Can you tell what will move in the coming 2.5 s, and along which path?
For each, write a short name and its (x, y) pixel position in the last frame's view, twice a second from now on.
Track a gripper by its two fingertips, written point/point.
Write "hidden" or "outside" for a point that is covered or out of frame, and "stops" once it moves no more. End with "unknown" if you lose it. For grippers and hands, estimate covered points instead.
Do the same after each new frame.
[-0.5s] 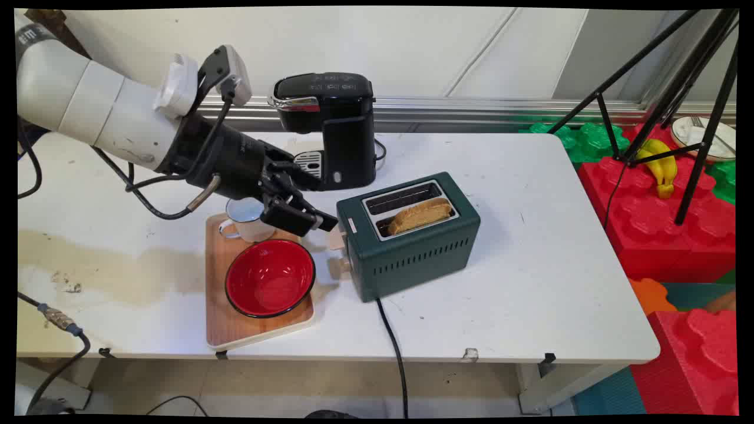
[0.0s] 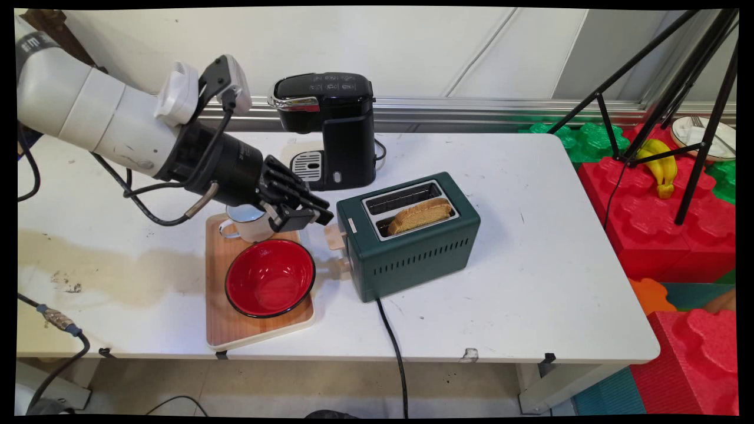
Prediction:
black robot gripper: (330, 219)/(326, 206) (332, 222)/(329, 212) (334, 224)/(332, 219) (336, 229)/(335, 225) (340, 237)/(339, 232) (342, 245)/(341, 240)

